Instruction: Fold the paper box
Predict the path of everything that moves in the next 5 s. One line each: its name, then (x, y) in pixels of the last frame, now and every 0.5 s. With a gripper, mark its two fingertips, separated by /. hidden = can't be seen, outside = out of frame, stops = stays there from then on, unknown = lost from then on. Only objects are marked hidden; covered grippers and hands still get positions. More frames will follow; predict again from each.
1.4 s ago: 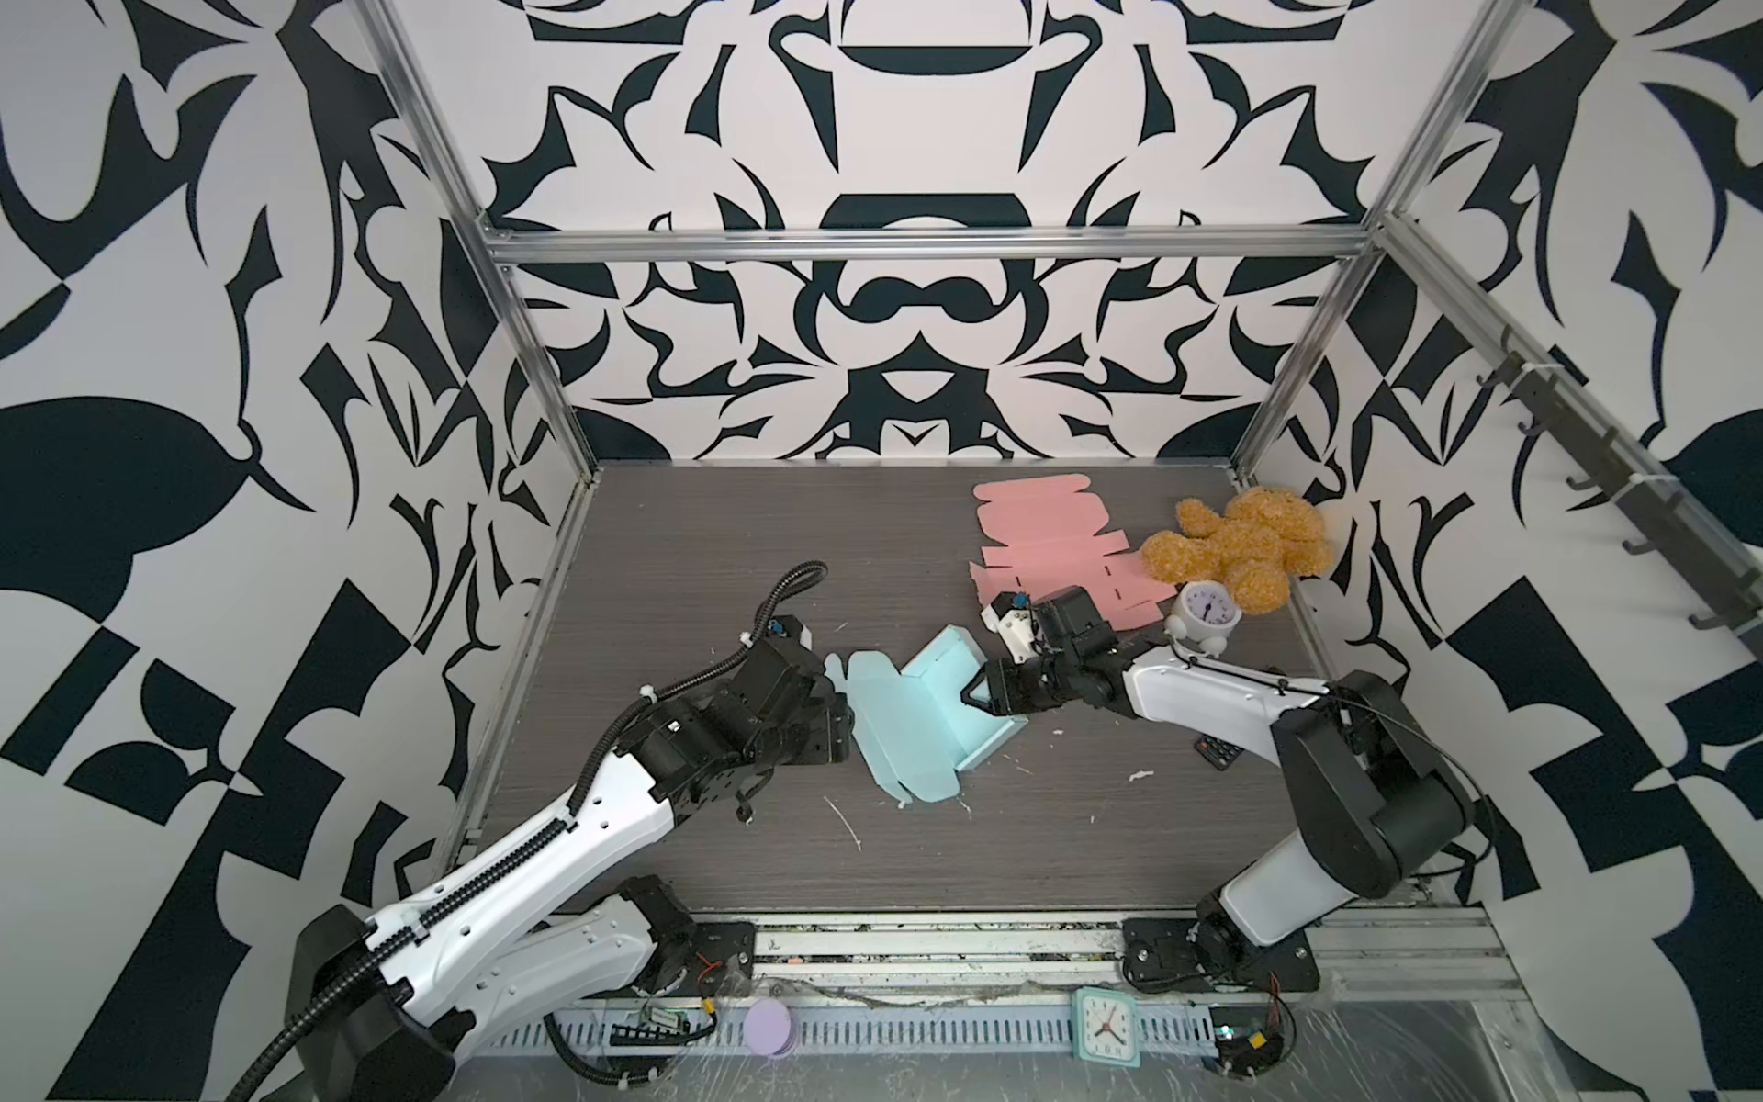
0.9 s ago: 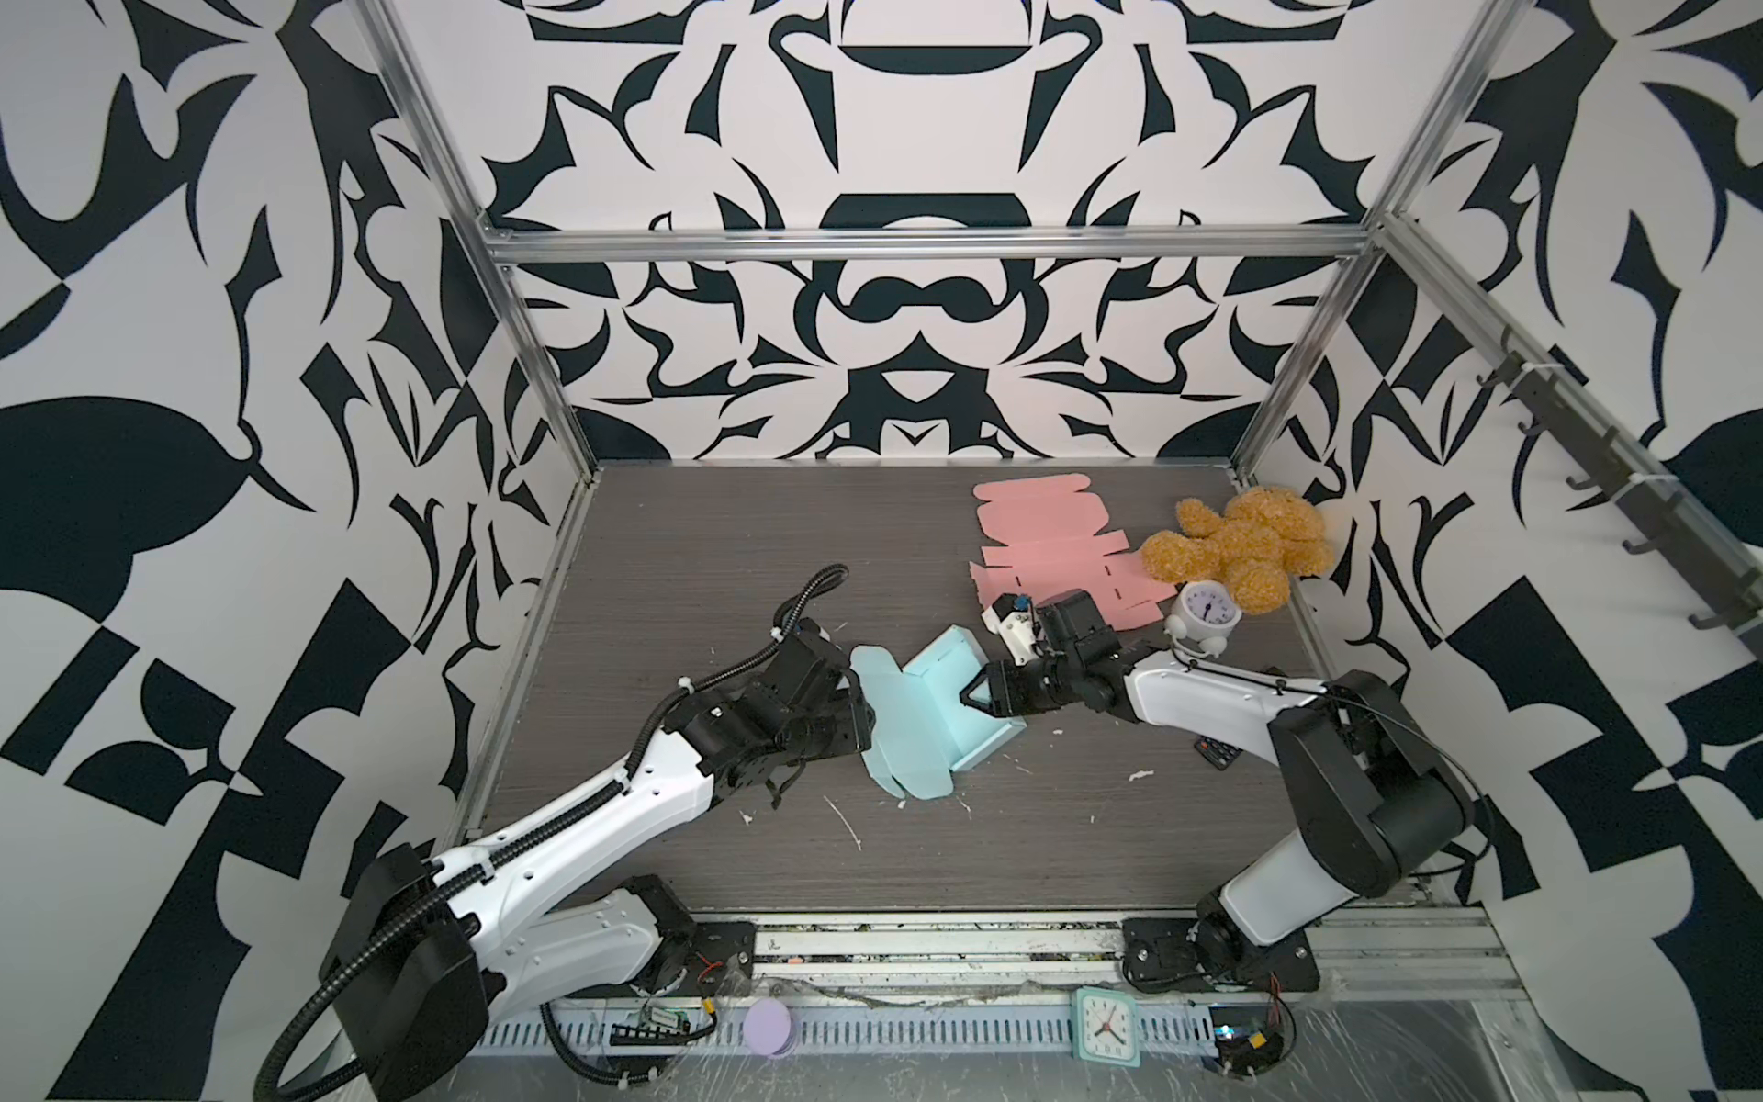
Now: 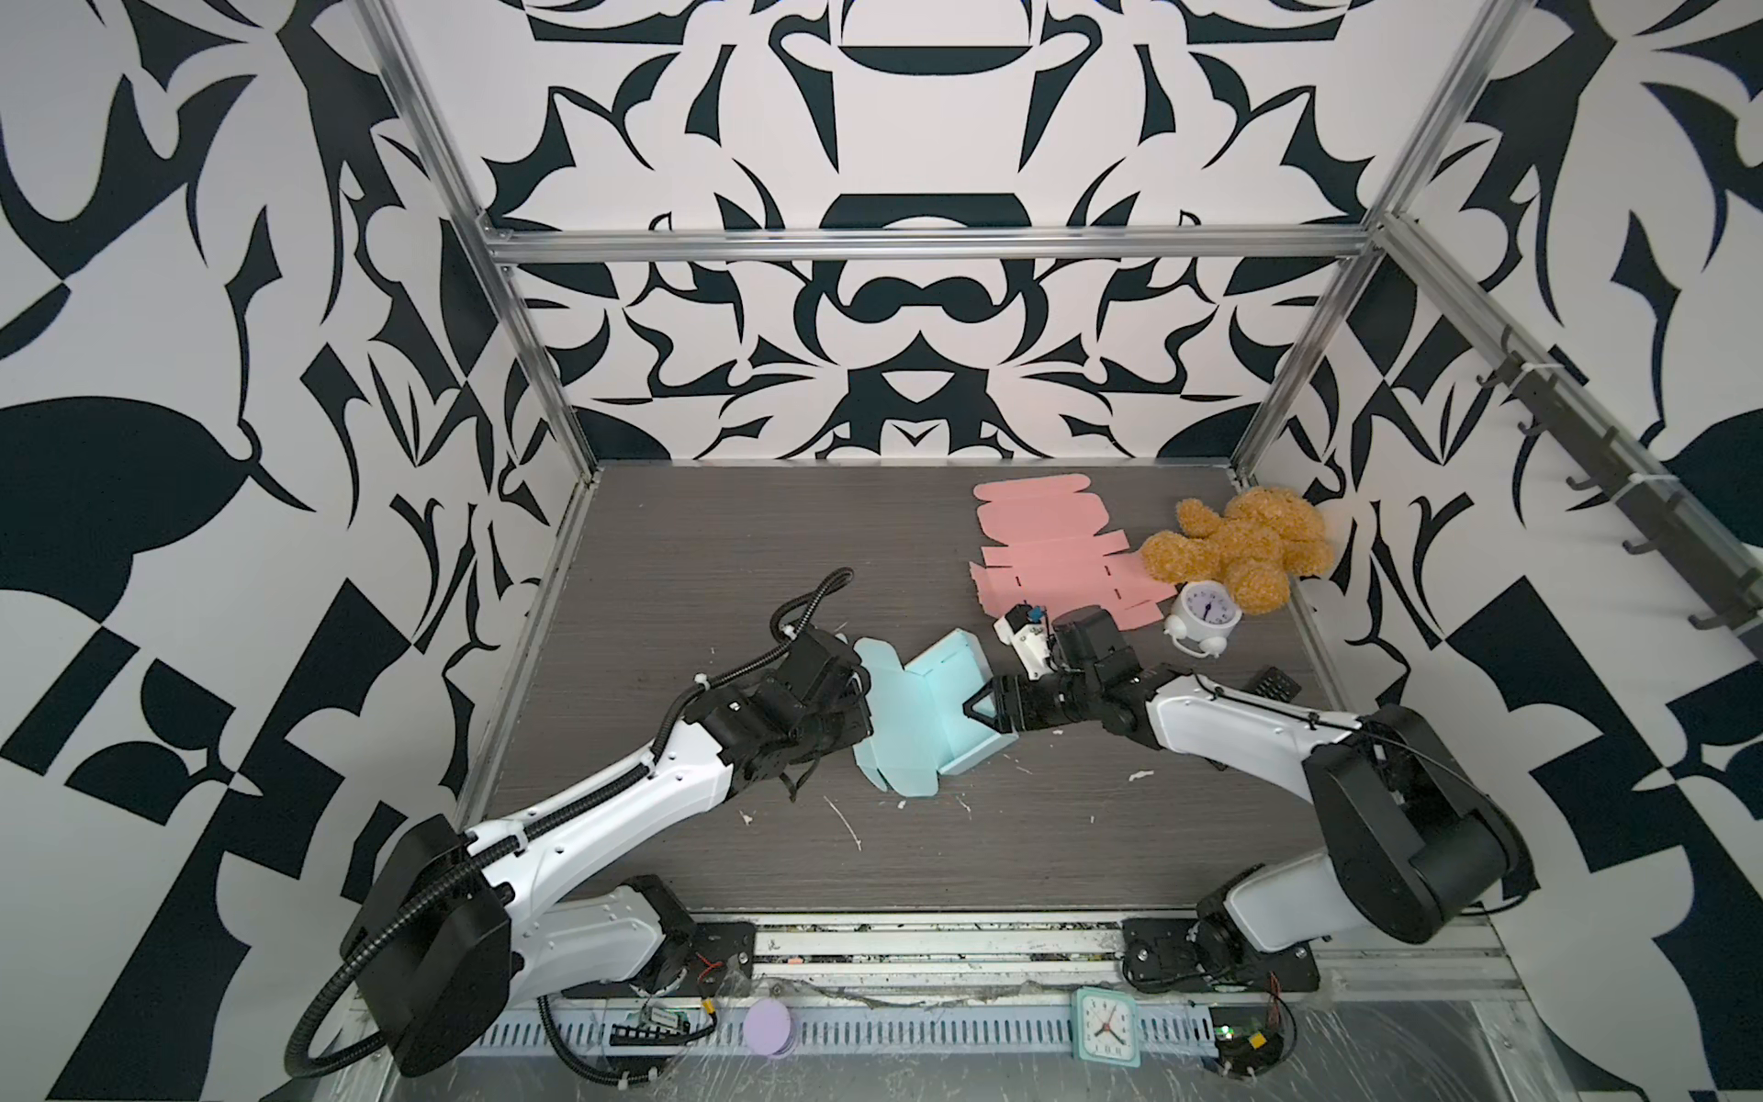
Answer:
light blue paper box: (928, 711) (919, 709) (909, 707) (908, 713) (918, 733) (923, 749) (915, 752) stops
robot's left gripper: (853, 715)/(861, 713) (849, 713)/(852, 712) (851, 687)/(854, 687) (869, 686)/(872, 687) (883, 708)/(886, 710) (888, 714)/(890, 716) (879, 712)/(881, 714) (878, 711)/(880, 713) (880, 710)/(881, 712) (875, 692)/(886, 704) (855, 665)/(897, 696)
robot's right gripper: (965, 708)/(996, 705) (983, 708)/(1029, 698) (994, 714)/(1040, 700) (968, 695)/(1005, 670) (951, 684)/(983, 647) (936, 690)/(956, 640) (940, 692)/(953, 651) (939, 696)/(950, 657) (940, 690)/(946, 667) (942, 688)/(942, 687) (948, 688)/(948, 687)

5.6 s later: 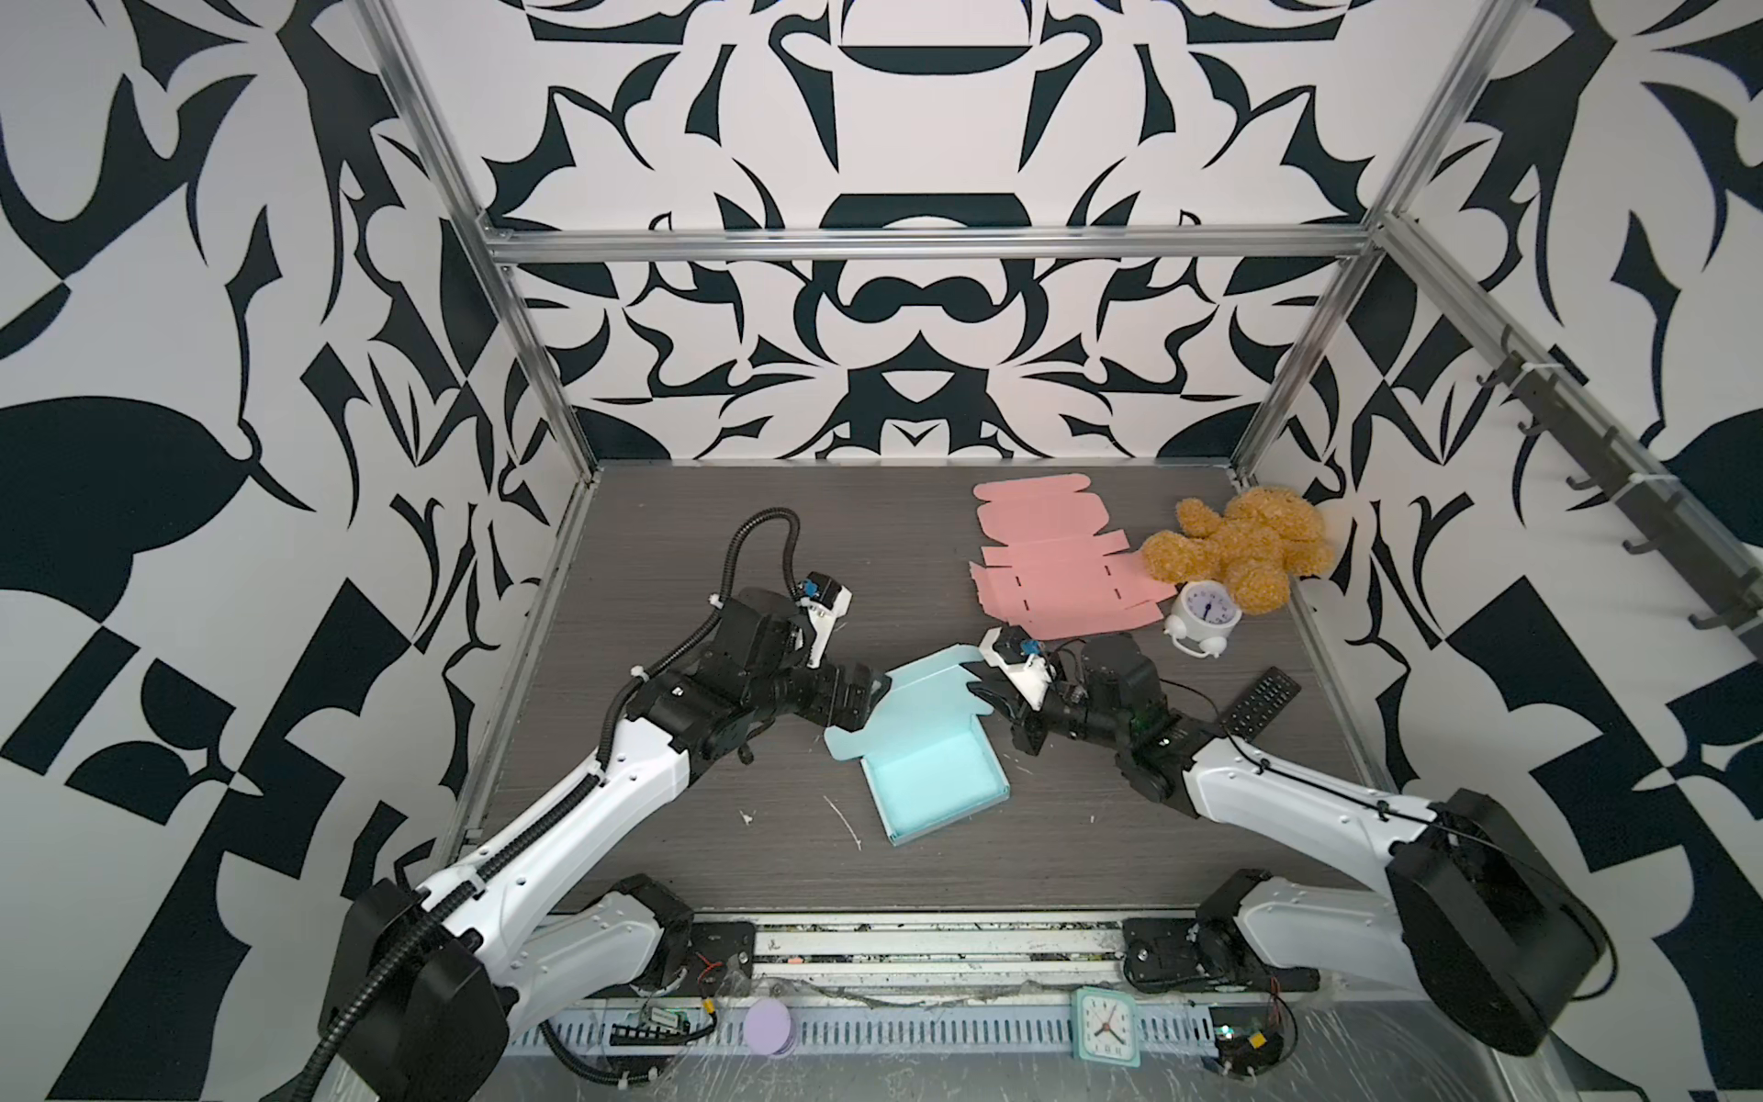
light blue paper box: (923, 744) (938, 737) (949, 730) (953, 727) (951, 727) (943, 728) (937, 729) (931, 730) (926, 725) (904, 697) (894, 674)
robot's left gripper: (826, 659)/(888, 683) (834, 677)/(891, 702) (836, 679)/(891, 708) (851, 694)/(887, 714) (865, 701)/(875, 706) (864, 705)/(866, 707) (859, 706)/(861, 706) (858, 704)/(860, 706) (857, 704)/(858, 705) (844, 657)/(846, 658) (850, 629)/(852, 630)
robot's right gripper: (970, 685)/(970, 684) (991, 673)/(991, 672) (998, 673)/(999, 672) (1001, 673)/(1001, 673) (1001, 674)/(1001, 673) (993, 677)/(994, 676) (987, 682)/(988, 681) (985, 683)/(988, 680) (985, 684)/(986, 682) (962, 668)/(964, 665) (946, 646)/(955, 641)

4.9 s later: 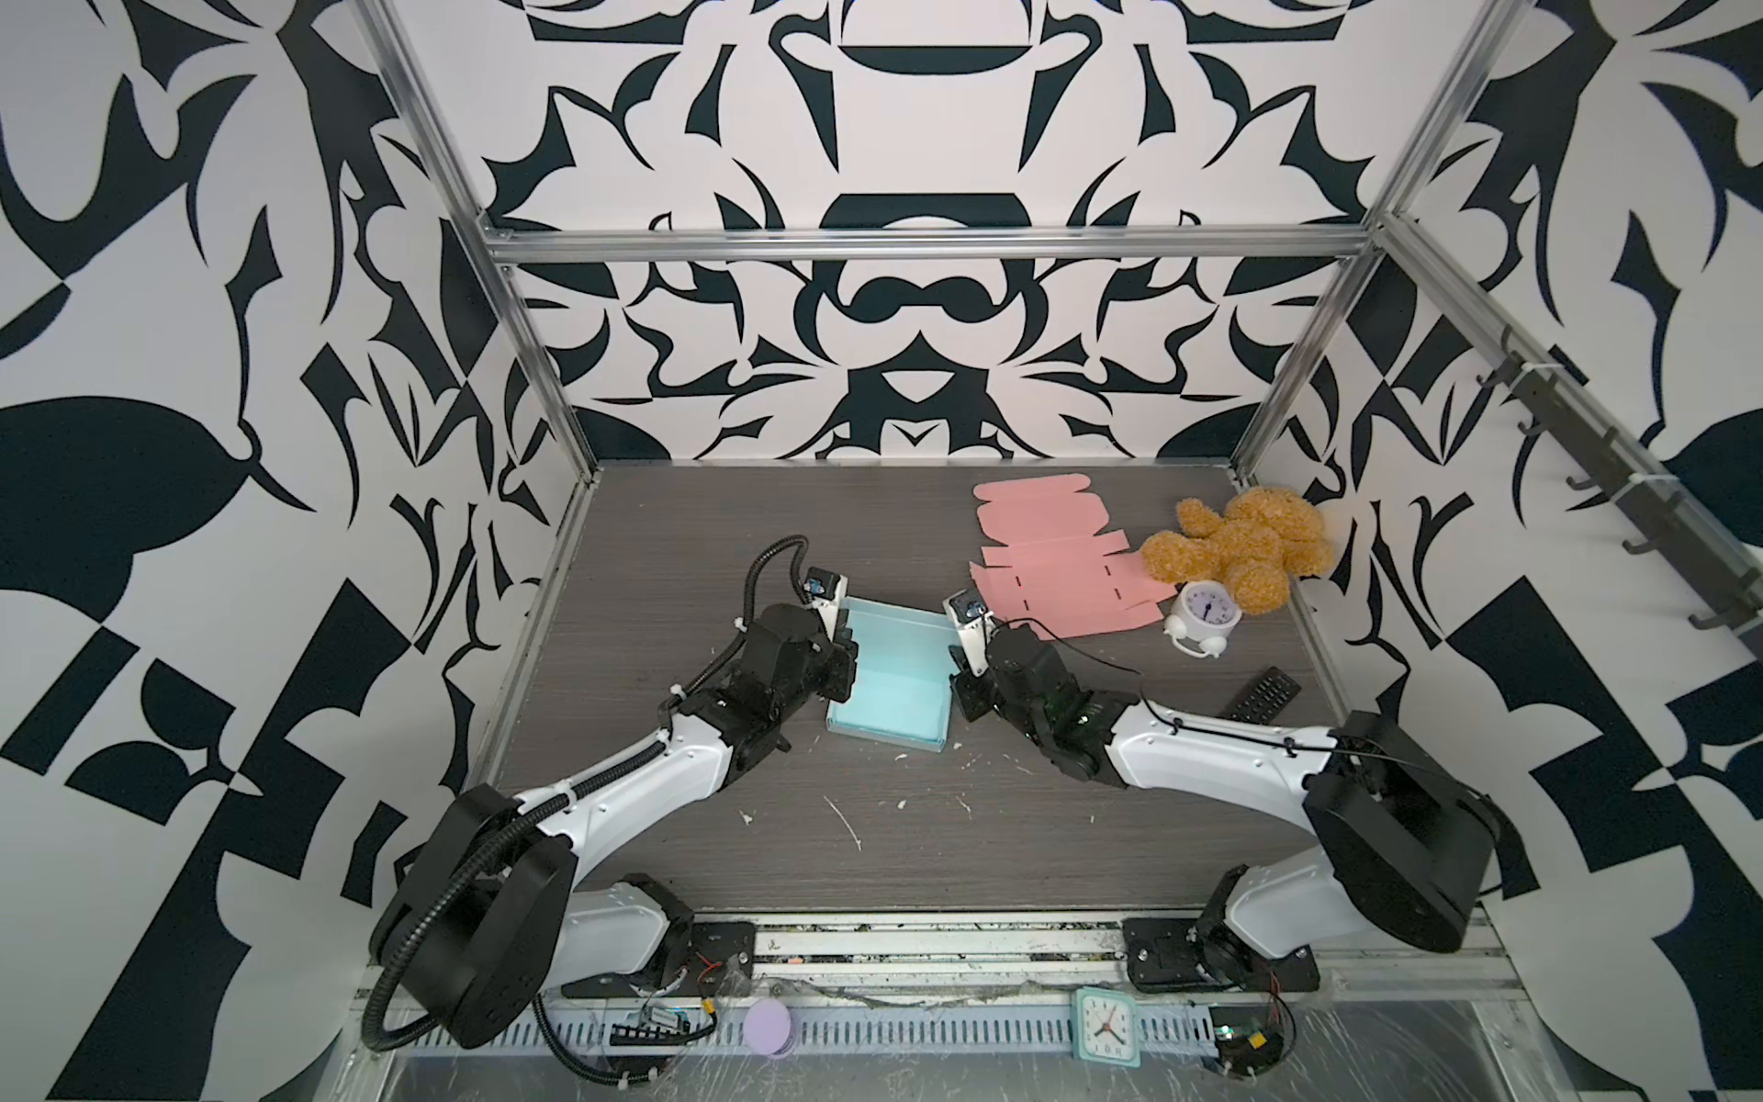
light blue paper box: (892, 675) (899, 672) (907, 670) (918, 672) (918, 675) (920, 675) (914, 675) (912, 667) (917, 663) (928, 672) (943, 689)
robot's left gripper: (849, 634)/(851, 634) (854, 632)/(856, 632) (854, 630)/(855, 630) (857, 642)/(859, 643) (858, 645)/(859, 645) (858, 645)/(859, 645) (858, 644)/(859, 645) (859, 632)/(861, 632) (859, 637)/(861, 638) (873, 658)/(875, 659) (889, 671)/(891, 671)
robot's right gripper: (950, 651)/(957, 646) (943, 641)/(957, 634) (944, 635)/(959, 628) (949, 631)/(969, 621) (960, 633)/(979, 624) (978, 641)/(994, 635) (974, 646)/(976, 645) (961, 641)/(966, 639) (960, 640)/(965, 638) (971, 655)/(977, 653) (977, 677)/(997, 669)

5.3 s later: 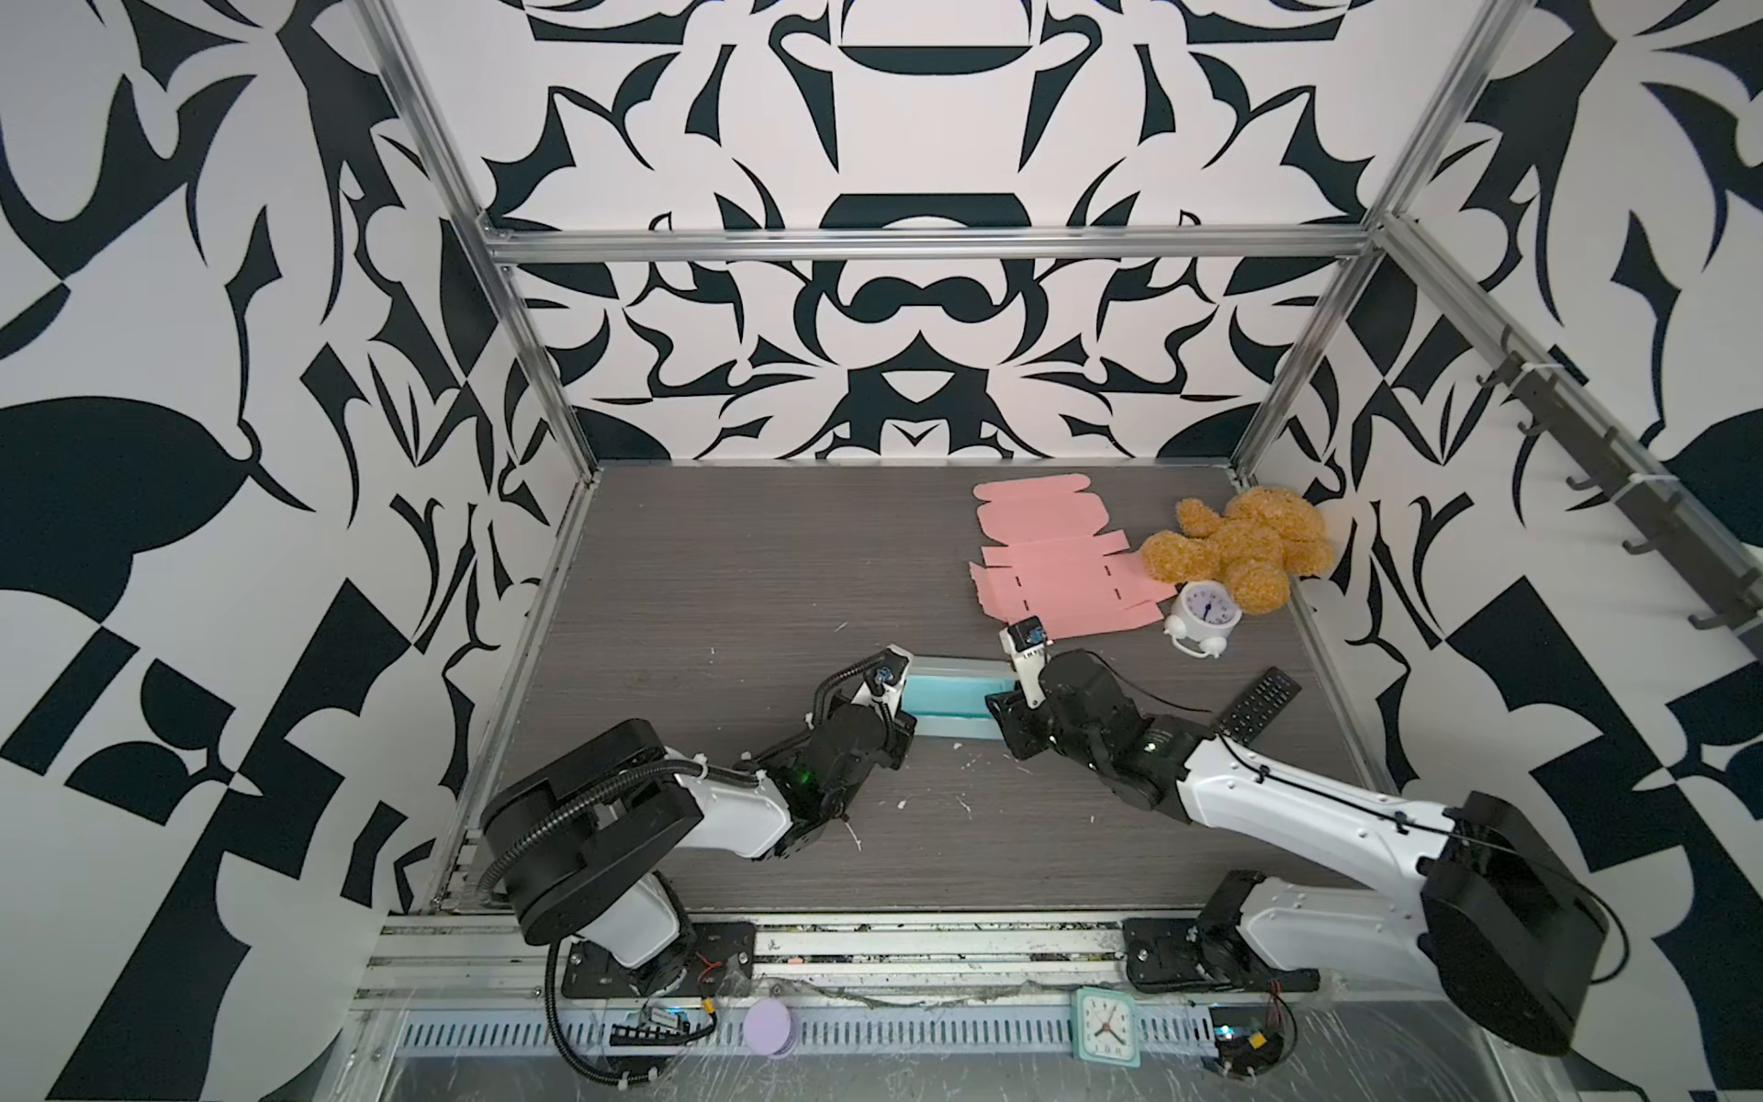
robot's left gripper: (899, 683)/(901, 684) (900, 697)/(904, 699) (886, 702)/(921, 724) (861, 710)/(924, 752) (833, 688)/(900, 723) (858, 661)/(912, 675) (882, 668)/(922, 676) (891, 675)/(924, 681) (891, 686)/(922, 691) stops
robot's right gripper: (989, 699)/(1016, 687) (1026, 725)/(1056, 713) (1020, 699)/(1054, 687) (976, 683)/(1010, 669) (962, 690)/(995, 675) (963, 691)/(996, 676) (971, 702)/(1004, 689) (974, 707)/(1006, 694) (977, 710)/(1009, 697) stops

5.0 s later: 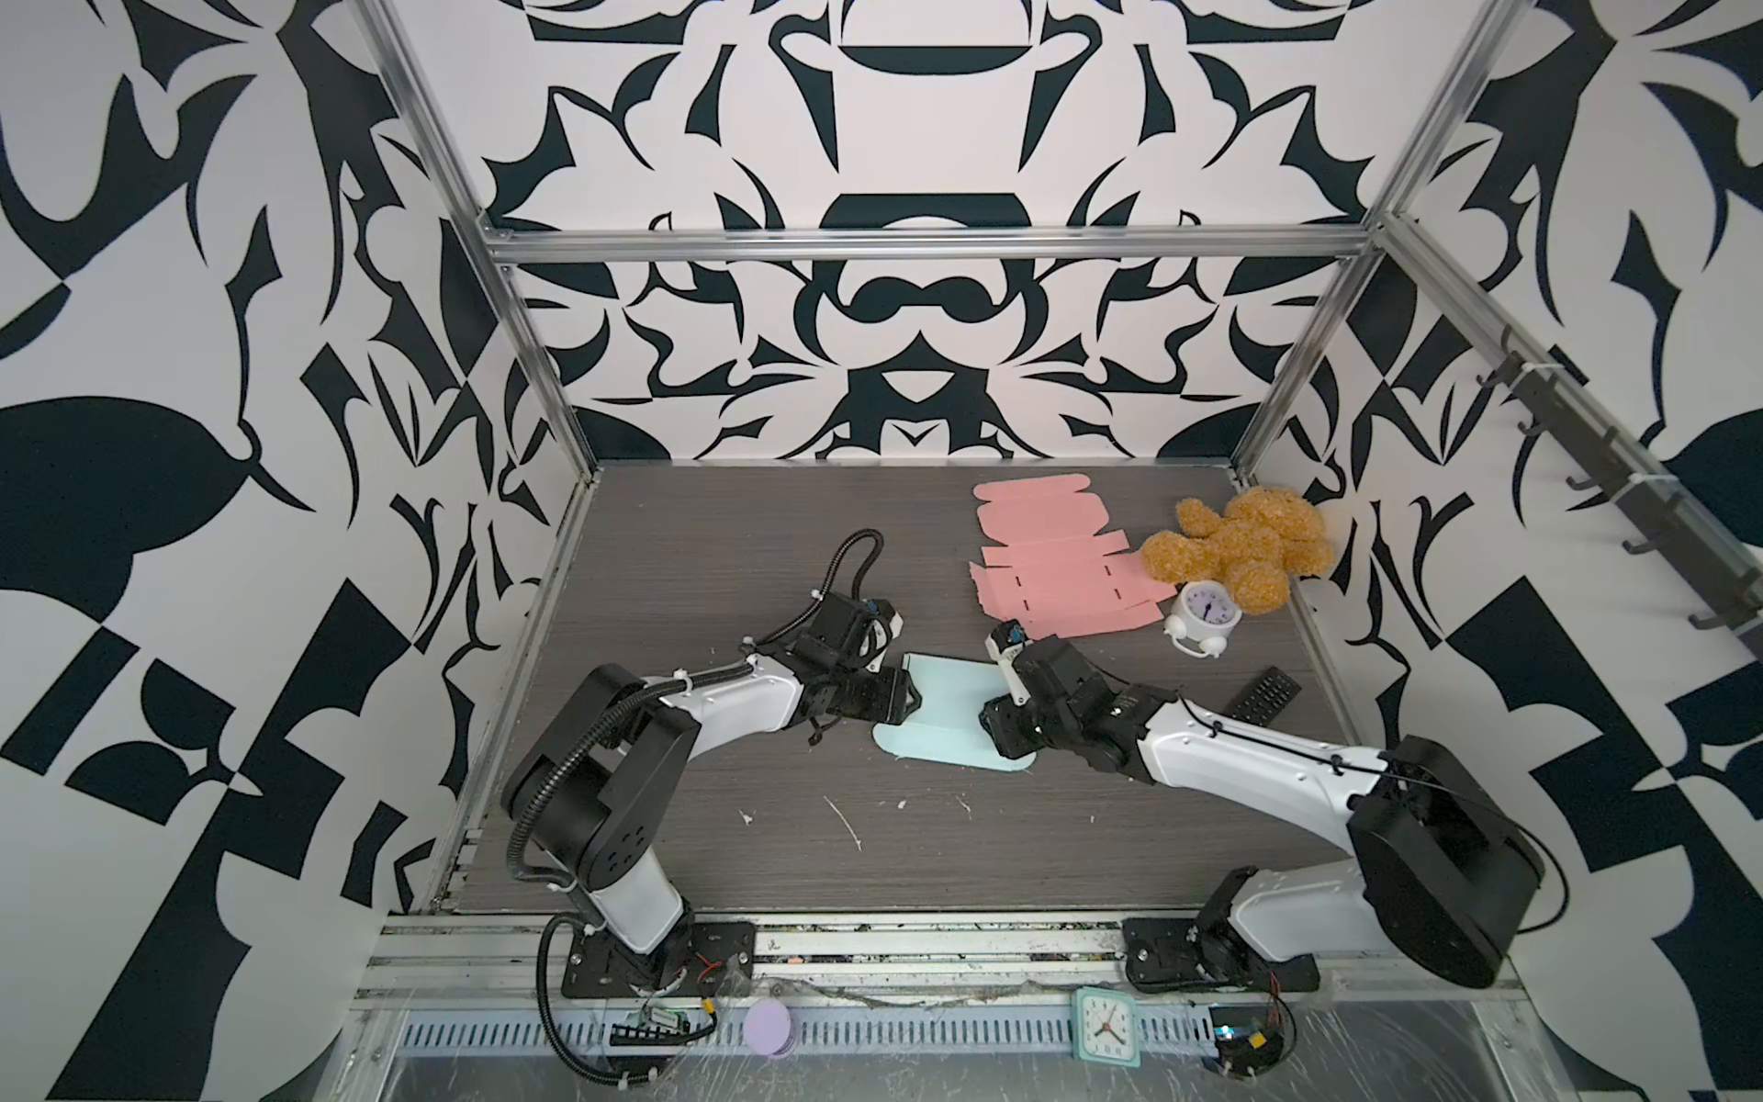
robot's left gripper: (889, 697)/(918, 702) (887, 698)/(919, 702) (881, 687)/(918, 694) (885, 710)/(927, 721) (884, 724)/(927, 735) (894, 730)/(937, 740) (898, 739)/(941, 749) (900, 744)/(942, 754) (900, 750)/(942, 760) stops
robot's right gripper: (982, 719)/(1014, 707) (991, 722)/(1023, 710) (1002, 726)/(1036, 715) (998, 756)/(1033, 749) (988, 758)/(1027, 752) (983, 758)/(1022, 753) (979, 764)/(1017, 757) (982, 767)/(1021, 761) stops

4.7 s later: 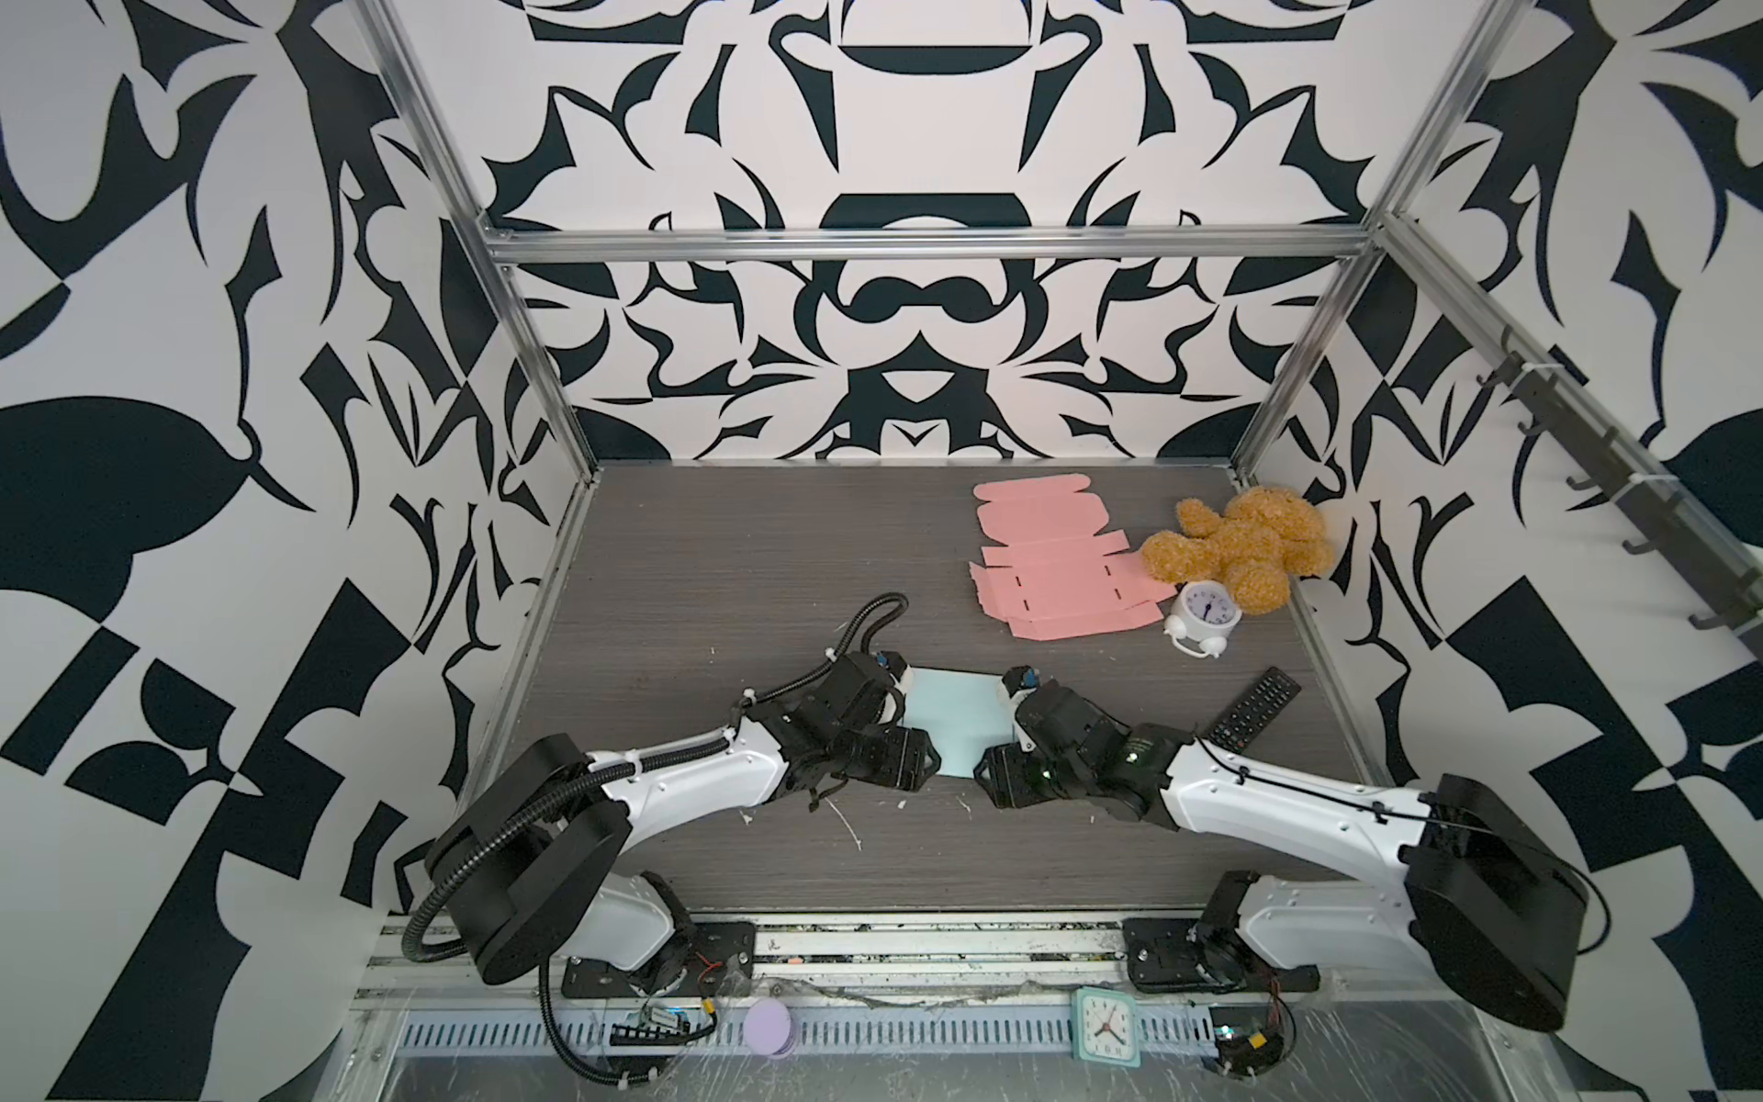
robot's left gripper: (896, 756)/(939, 764) (897, 758)/(935, 765) (895, 766)/(934, 774) (896, 768)/(935, 775) (899, 767)/(931, 773) (902, 761)/(930, 766) (890, 767)/(928, 775) (901, 689)/(941, 699) (926, 653)/(963, 663) (933, 664)/(968, 673) (933, 669)/(966, 677)

